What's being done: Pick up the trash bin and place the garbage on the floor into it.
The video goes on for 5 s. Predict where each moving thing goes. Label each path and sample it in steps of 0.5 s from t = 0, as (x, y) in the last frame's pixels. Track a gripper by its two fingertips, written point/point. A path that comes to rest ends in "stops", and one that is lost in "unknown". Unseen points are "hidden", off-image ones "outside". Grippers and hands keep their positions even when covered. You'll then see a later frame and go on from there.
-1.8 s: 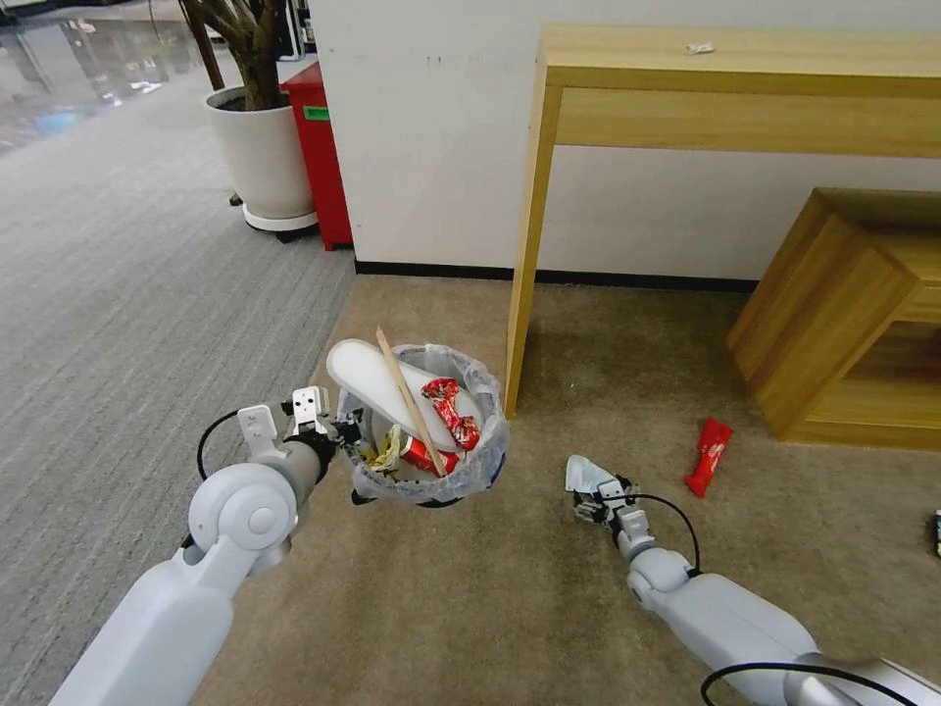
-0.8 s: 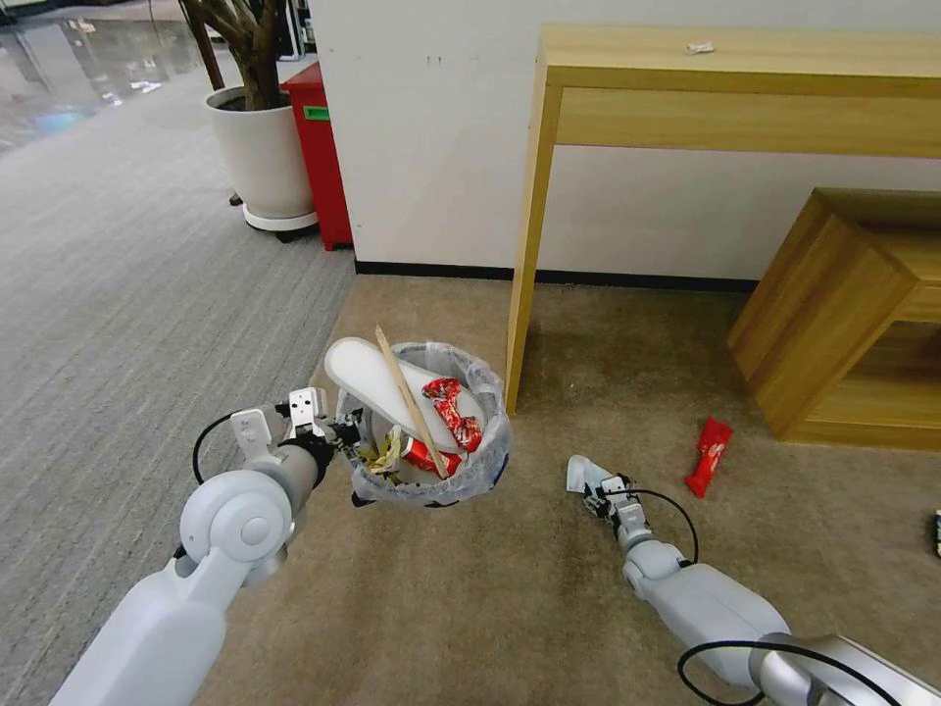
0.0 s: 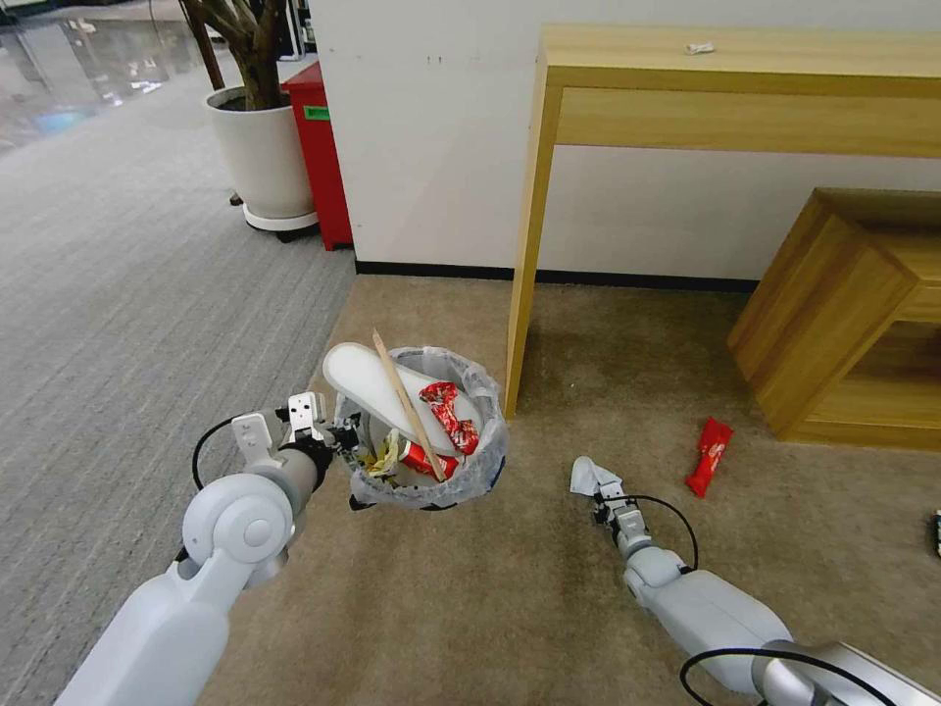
black trash bin with liner: (422, 429) (415, 442) (411, 447) (418, 445) (439, 431) (455, 414) (459, 412) (462, 409) (458, 410) (444, 416) (440, 424)
light blue face mask: (594, 478) (607, 455) (601, 402) (567, 347) (504, 323) (457, 333) (464, 353) (471, 373) (467, 389) (451, 399) (443, 410)
robot's left gripper: (359, 417)/(359, 417) (352, 428)/(352, 428) (345, 432)/(345, 432) (358, 432)/(358, 432) (382, 411)/(382, 411) (399, 382)/(399, 382) (408, 370)/(408, 370) (414, 373)/(414, 373) (404, 393)/(404, 393) (390, 393)/(390, 393) (390, 410)/(390, 410)
robot's right gripper: (601, 483)/(601, 484) (622, 453)/(621, 453) (609, 400)/(609, 400) (588, 337)/(588, 337) (506, 304)/(506, 304) (468, 335)/(467, 335) (462, 362)/(461, 362) (473, 387)/(473, 387) (470, 386)/(459, 390) (483, 379)/(443, 395) (495, 343)/(439, 359)

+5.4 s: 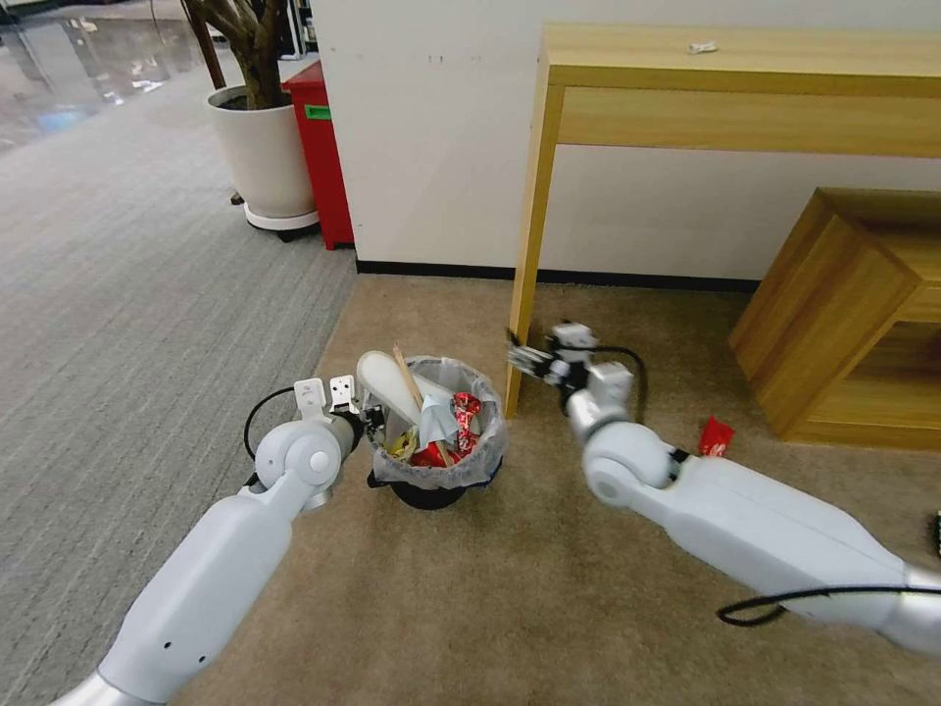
black trash bin with liner: (437, 431) (433, 428) (424, 430) (422, 429) (421, 424) (421, 419) (423, 419) (425, 422) (428, 424) stops
light blue face mask: (437, 419) (433, 418) (425, 420) (422, 418) (421, 414) (421, 409) (422, 409) (423, 414) (426, 417) (430, 419) (433, 419)
long red wrapper: (709, 456) (709, 456) (709, 456) (709, 456) (688, 456) (662, 456) (595, 456) stops
flattened blue paper cup: (939, 534) (939, 534) (939, 534) (939, 534) (928, 538) (915, 543) (838, 541) stops
robot's left gripper: (379, 408)/(379, 408) (375, 407)/(375, 407) (364, 409)/(364, 409) (364, 408)/(364, 408) (360, 402)/(360, 402) (361, 399)/(361, 399) (363, 400)/(363, 400) (363, 403)/(363, 403) stops
robot's right gripper: (578, 326)/(521, 334) (714, 365)/(652, 366) (738, 400)/(675, 402) (746, 422)/(684, 420) (741, 416)/(683, 415) (740, 417)/(683, 415) (738, 418)/(680, 418) (707, 445)/(650, 442) (658, 465)/(610, 454) (622, 472)/(579, 453) (622, 481)/(581, 459)

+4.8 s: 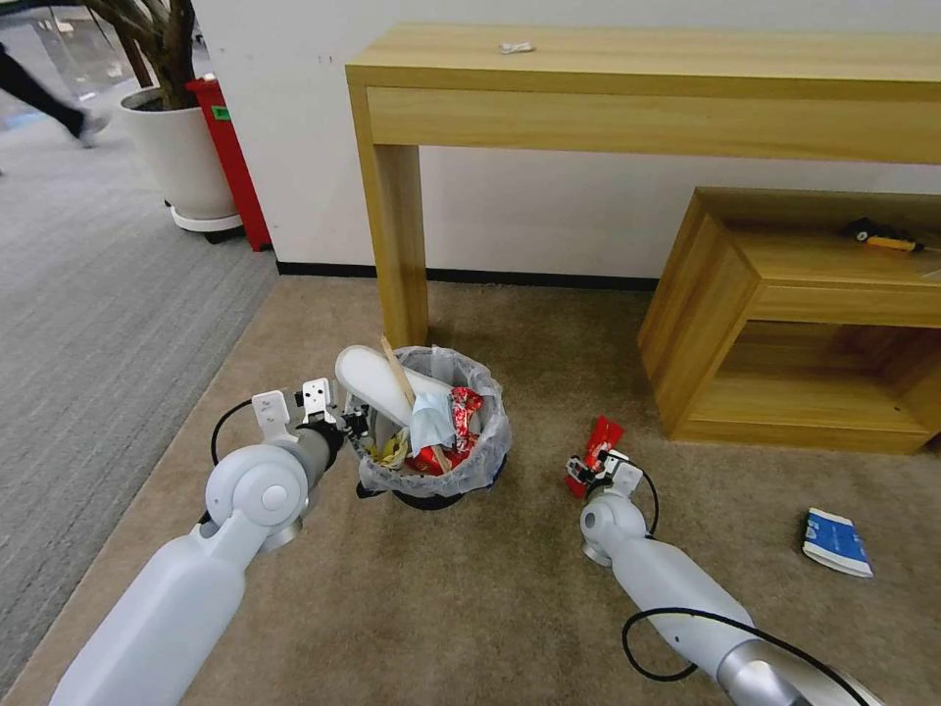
black trash bin with liner: (434, 427) (437, 422) (441, 421) (437, 419) (438, 418) (435, 433) (427, 446) (418, 449) (425, 436) (433, 425) (434, 421)
light blue face mask: (432, 421) (435, 418) (440, 416) (437, 415) (438, 415) (435, 430) (427, 440) (418, 441) (428, 427) (438, 414) (439, 408)
long red wrapper: (595, 456) (595, 456) (594, 455) (595, 456) (595, 455) (603, 444) (610, 427) (608, 391) (586, 352) (542, 338) (489, 337)
robot's left gripper: (367, 408)/(367, 408) (370, 405)/(370, 405) (374, 403)/(374, 403) (370, 401)/(370, 401) (370, 400)/(370, 400) (371, 413)/(371, 413) (366, 430)/(366, 429) (359, 432)/(359, 432) (364, 421)/(365, 421) (385, 406)/(385, 406) (385, 402)/(385, 402)
robot's right gripper: (618, 476)/(576, 455) (625, 487)/(586, 466) (614, 482)/(575, 462) (613, 486)/(577, 467) (611, 490)/(597, 483) (609, 488)/(609, 487) (620, 465)/(620, 465) (628, 440)/(627, 440) (611, 394)/(611, 394) (568, 360)/(568, 360) (499, 354)/(499, 354)

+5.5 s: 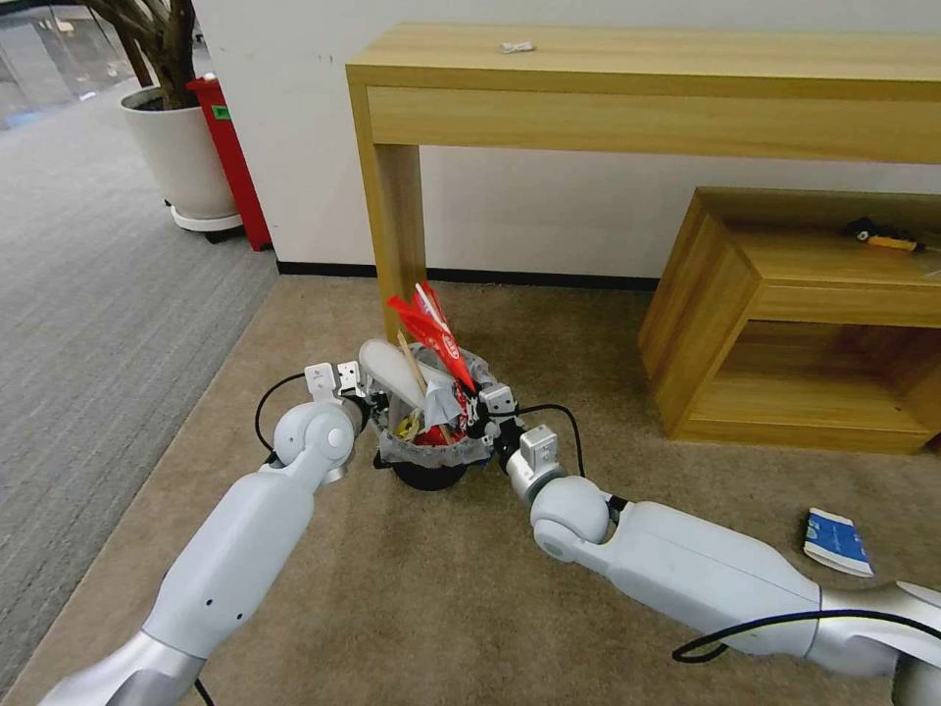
black trash bin with liner: (435, 416) (445, 409) (446, 410) (441, 419) (435, 428) (423, 424) stops
light blue face mask: (441, 402) (444, 398) (439, 402) (429, 411) (424, 421) (411, 420) stops
long red wrapper: (437, 337) (437, 354) (436, 366) (430, 382) (423, 392) (410, 388) stops
flattened blue paper cup: (837, 541) (837, 541) (837, 541) (837, 541) (837, 541) (837, 541) (837, 541) (810, 541) (766, 541) (722, 541) (663, 541)
robot's left gripper: (382, 393)/(382, 393) (390, 387)/(391, 386) (392, 388)/(392, 388) (387, 396)/(387, 396) (379, 408)/(379, 408) (360, 406)/(360, 406) stops
robot's right gripper: (461, 381)/(461, 381) (464, 395)/(464, 396) (470, 398)/(453, 405) (489, 377)/(443, 395) (540, 329)/(484, 337) (707, 360)/(646, 357) (777, 426)/(709, 414) (793, 447)/(725, 433) (788, 446)/(721, 433) (777, 451)/(712, 439) (779, 458)/(714, 446)

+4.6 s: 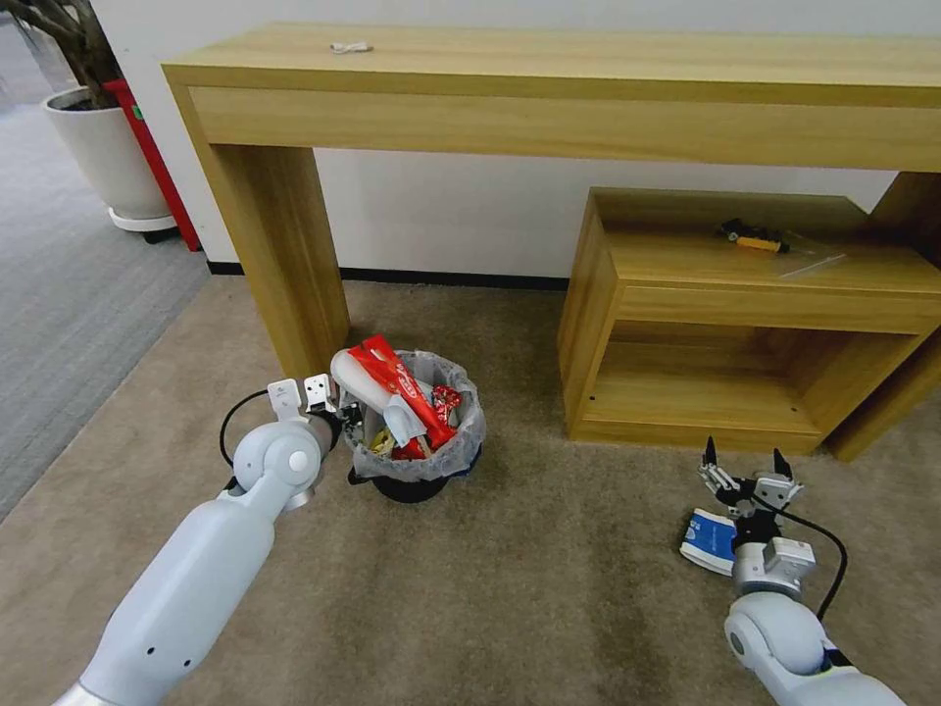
black trash bin with liner: (415, 425) (420, 427) (418, 432) (419, 429) (421, 425) (429, 423) (435, 418) (438, 414) (439, 413) (436, 419) (432, 431)
light blue face mask: (403, 419) (407, 422) (406, 428) (406, 424) (409, 420) (416, 418) (420, 414) (422, 411) (423, 411) (420, 417) (416, 427)
long red wrapper: (403, 388) (407, 391) (406, 397) (406, 393) (409, 388) (416, 386) (420, 381) (421, 377) (421, 377) (419, 384) (416, 394)
flattened blue paper cup: (713, 541) (650, 541) (637, 543) (634, 541) (634, 541) (634, 541) (633, 541) (630, 539) (627, 538) (630, 535) (632, 503)
robot's left gripper: (357, 405)/(357, 405) (361, 407)/(361, 407) (359, 414)/(360, 414) (360, 411)/(360, 411) (363, 406)/(363, 406) (371, 404)/(371, 404) (373, 396)/(373, 396) (376, 390)/(376, 390) (376, 396)/(376, 396) (373, 402)/(373, 402) (370, 413)/(370, 413)
robot's right gripper: (776, 453)/(711, 441) (776, 460)/(710, 448) (702, 517)/(652, 498) (694, 542)/(644, 522) (706, 559)/(657, 535) (697, 571)/(653, 546) (674, 556)/(636, 532) (644, 563)/(612, 538) (632, 549)/(613, 535) (623, 543)/(622, 543) (644, 518)/(644, 518)

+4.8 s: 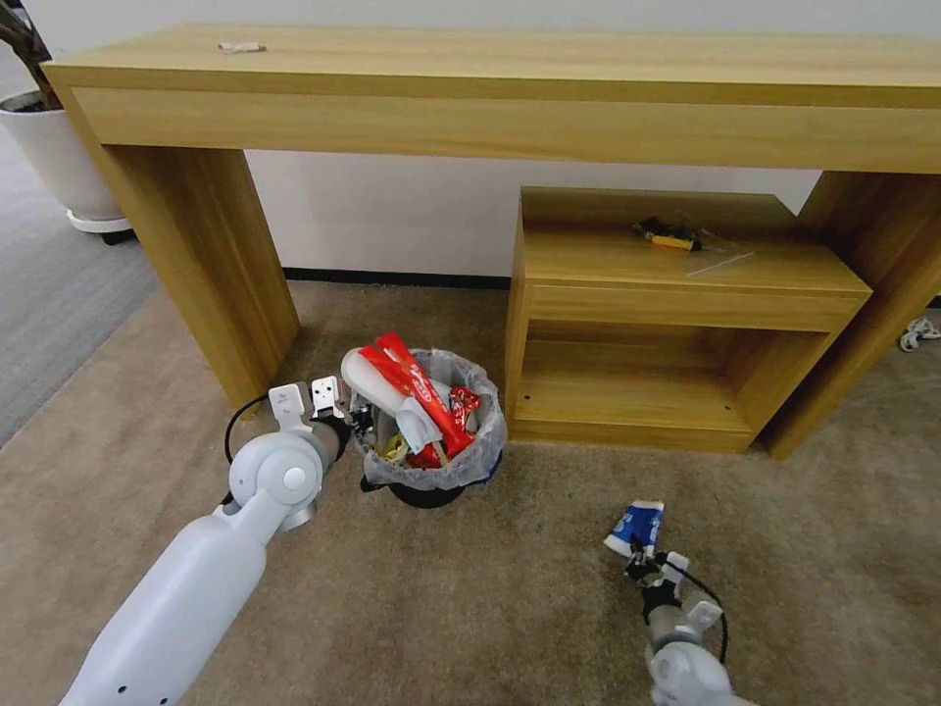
black trash bin with liner: (432, 427) (431, 437) (433, 437) (440, 429) (448, 421) (452, 419) (454, 418) (456, 421) (459, 424) (465, 426) (470, 428)
light blue face mask: (416, 424) (416, 432) (420, 432) (427, 424) (436, 415) (441, 417) (445, 421) (446, 421) (448, 422) (453, 419) (457, 416)
long red wrapper: (416, 390) (416, 401) (419, 402) (426, 394) (435, 385) (439, 383) (441, 382) (440, 380) (440, 377) (444, 370) (447, 365)
flattened blue paper cup: (635, 529) (628, 462) (603, 395) (553, 367) (494, 365) (484, 380) (485, 399) (484, 401) (483, 402) (486, 397) (488, 393)
robot's left gripper: (370, 408)/(370, 408) (370, 419)/(370, 419) (372, 420)/(372, 420) (384, 408)/(384, 408) (392, 399)/(392, 399) (399, 395)/(399, 395) (406, 397)/(406, 397) (408, 402)/(409, 402) (410, 402)/(410, 402) (428, 408)/(428, 408) (420, 402)/(420, 402)
robot's right gripper: (634, 537)/(634, 537) (633, 470)/(633, 470) (615, 415)/(615, 415) (568, 363)/(568, 363) (488, 376)/(488, 376) (474, 401)/(474, 401) (485, 412)/(471, 413) (494, 409)/(455, 412) (489, 408)/(441, 411) (474, 399)/(426, 400) (465, 402)/(417, 400)

